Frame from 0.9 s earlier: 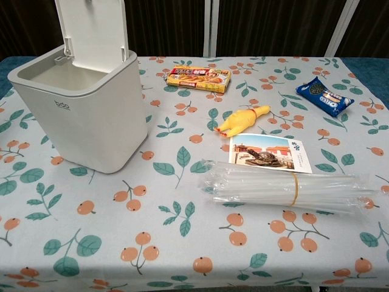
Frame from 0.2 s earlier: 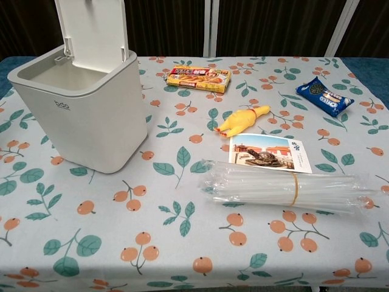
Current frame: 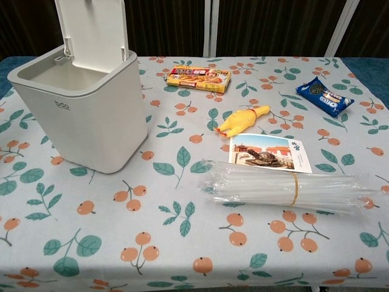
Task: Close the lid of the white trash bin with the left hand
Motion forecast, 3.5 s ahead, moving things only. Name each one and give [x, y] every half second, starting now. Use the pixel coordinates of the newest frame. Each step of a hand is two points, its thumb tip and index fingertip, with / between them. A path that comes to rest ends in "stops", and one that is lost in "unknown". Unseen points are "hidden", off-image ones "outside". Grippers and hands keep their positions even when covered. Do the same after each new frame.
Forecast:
white trash bin lid: [94, 33] [94, 33] [94, 33] [91, 32] [82, 34] [68, 44] [71, 63] [77, 68]
left hand: outside outside outside [29, 11]/[64, 7] [18, 17]/[61, 19] [17, 15]/[60, 37] [21, 34]/[59, 61] [28, 47]/[64, 71]

